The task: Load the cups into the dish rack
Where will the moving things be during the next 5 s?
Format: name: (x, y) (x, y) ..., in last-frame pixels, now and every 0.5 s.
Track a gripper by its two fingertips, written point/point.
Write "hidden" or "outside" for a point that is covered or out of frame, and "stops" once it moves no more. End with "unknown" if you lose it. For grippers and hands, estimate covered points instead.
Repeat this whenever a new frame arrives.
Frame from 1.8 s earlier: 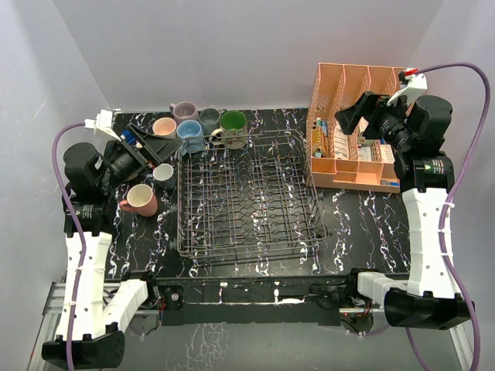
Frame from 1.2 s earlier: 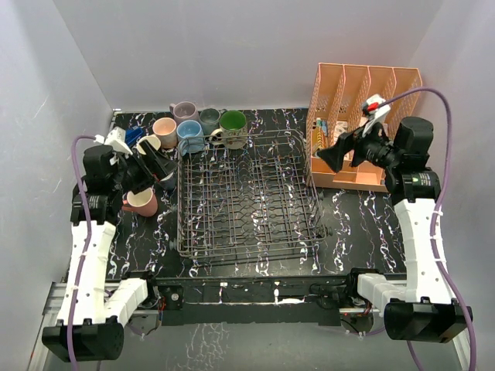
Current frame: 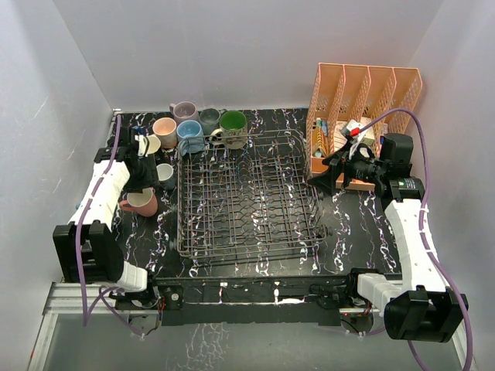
salmon pink mug: (142, 201) (142, 202) (140, 200) (147, 188) (185, 173) (232, 169) (275, 162) (296, 151) (315, 159) (321, 161) (320, 161)
robot's left gripper: (142, 192)/(155, 189) (150, 196)/(156, 195) (153, 200)/(154, 200) (146, 184)/(147, 183) (182, 166)/(182, 165) (217, 157)/(217, 156) (268, 157)/(268, 156) (285, 147)/(284, 147) (302, 154)/(302, 154) (307, 157)/(306, 157) (308, 157)/(307, 157)
robot's right gripper: (307, 179)/(322, 161) (307, 182)/(321, 164) (307, 182)/(321, 164) (305, 191)/(315, 171) (307, 208)/(311, 174) (306, 207)/(309, 170) (306, 193)/(317, 158) (308, 180)/(323, 148) (309, 178)/(319, 149) (309, 177)/(315, 156) (309, 175)/(313, 161)

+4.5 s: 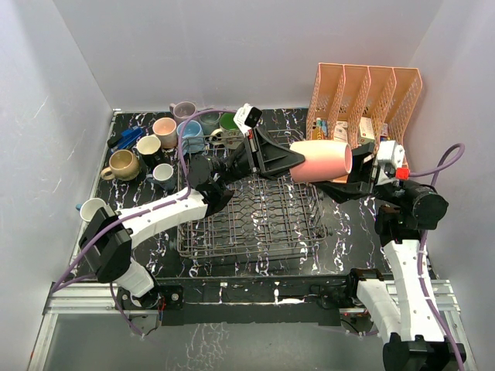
salmon pink mug: (321, 161) (319, 161) (318, 161) (310, 156) (291, 142) (276, 147) (275, 151) (274, 156) (275, 164) stops
robot's left gripper: (308, 157)/(307, 157) (308, 158)/(307, 157) (309, 159)/(304, 157) (276, 163)/(267, 159) (210, 182)/(226, 176) (184, 196)/(205, 189) (177, 199)/(196, 190) (176, 201)/(195, 192) stops
robot's right gripper: (309, 177)/(315, 156) (309, 175)/(312, 162) (309, 174)/(310, 169) (307, 173)/(308, 168) (299, 153)/(301, 150) (278, 169)/(280, 167) (282, 168)/(285, 166) (281, 164)/(285, 163) (285, 172)/(292, 169) (278, 169)/(286, 162) (280, 176)/(282, 174)

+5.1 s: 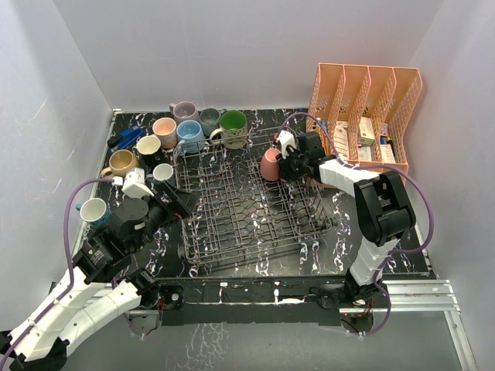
salmon pink mug: (271, 165) (276, 160) (280, 156) stops
small grey-blue patterned mug: (164, 176) (164, 176) (164, 176) (164, 176) (164, 176) (164, 176) (164, 176) (164, 176) (166, 174) (153, 175) (167, 166)
robot's left gripper: (179, 203)/(198, 194) (179, 203)/(198, 194) (180, 203)/(199, 194) (174, 205)/(195, 198) (161, 189)/(189, 186) (150, 173)/(161, 169) (153, 167)/(159, 167) (154, 167)/(159, 168) (157, 171)/(159, 171) (140, 181)/(142, 181) (153, 168)/(155, 167)
robot's right gripper: (280, 175)/(282, 173) (287, 161)/(290, 159) (282, 162)/(294, 155) (285, 157)/(300, 143) (289, 201)/(296, 180) (294, 207)/(301, 188) (295, 207)/(301, 188) (295, 208)/(302, 189) (295, 208)/(302, 189) (295, 210)/(301, 190) (295, 214)/(298, 194)

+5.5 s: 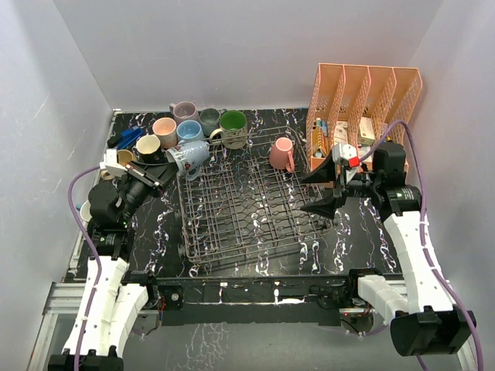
small grey-blue patterned mug: (189, 158) (243, 167) (274, 166) (292, 166) (301, 167) (301, 168) (297, 168) (293, 163) (286, 163) (276, 173) (282, 175)
robot's left gripper: (180, 163)/(180, 162) (233, 168)/(233, 168) (271, 164)/(271, 164) (286, 165)/(286, 164) (297, 168)/(297, 167) (297, 167)/(297, 166) (279, 179)/(277, 178) (233, 198)/(244, 196) (198, 204)/(220, 200) (197, 198)/(222, 195) (194, 202)/(218, 198)
robot's right gripper: (300, 206)/(300, 180) (300, 199)/(303, 171) (300, 190)/(305, 167) (297, 189)/(299, 166) (293, 186)/(294, 170) (293, 181)/(293, 177) (291, 185)/(291, 181) (290, 172)/(291, 168) (293, 174)/(295, 171) (282, 186)/(285, 184) (287, 184)/(290, 182)

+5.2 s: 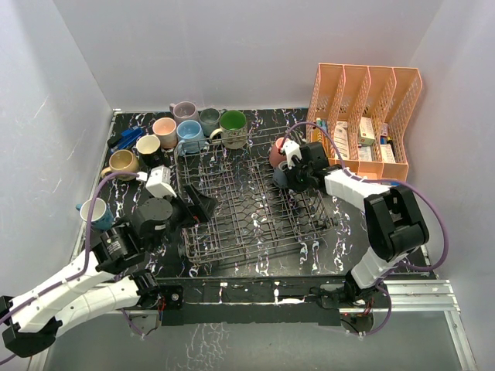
robot's left gripper: (193, 203)/(216, 199) (193, 205)/(216, 201) (194, 203)/(218, 198) (195, 203)/(218, 198) (195, 203)/(219, 198) (199, 200)/(224, 198) (196, 195)/(223, 194) (179, 167)/(211, 168) (149, 171)/(175, 168) (117, 182)/(137, 177) (100, 199)/(122, 188)
robot's right gripper: (289, 186)/(292, 184) (292, 185)/(295, 183) (292, 184)/(295, 182) (292, 184)/(295, 182) (287, 186)/(295, 181) (298, 170)/(306, 166) (298, 178)/(304, 172) (298, 185)/(302, 176) (303, 193)/(306, 184) (306, 193)/(309, 184) (308, 193)/(312, 184)

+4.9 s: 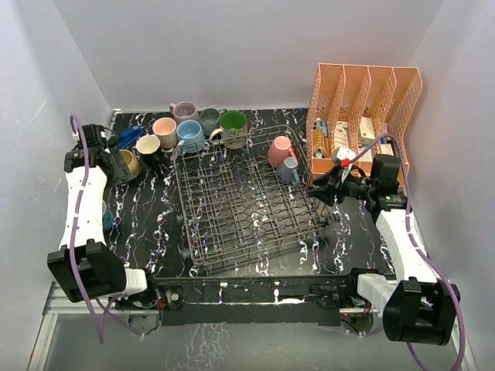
teal mug with red flower: (97, 213) (97, 213) (97, 213) (97, 213) (99, 213) (102, 208) (120, 198) (167, 182) (214, 166) (239, 182) (263, 199)
robot's left gripper: (102, 193)/(123, 184) (95, 203)/(117, 189) (96, 208)/(115, 192) (99, 210)/(115, 193) (104, 205)/(110, 198) (108, 204)/(109, 203) (115, 196)/(116, 195) (139, 165)/(139, 164) (211, 159)/(211, 158) (251, 186)/(252, 186) (267, 205)/(267, 206)
robot's right gripper: (308, 191)/(312, 182) (308, 196)/(312, 188) (312, 197)/(316, 189) (312, 197)/(316, 189) (312, 197)/(316, 189) (312, 197)/(316, 189) (311, 199)/(315, 191) (310, 200)/(313, 192) (309, 204)/(312, 195) (315, 187)/(319, 172) (317, 188)/(322, 166)

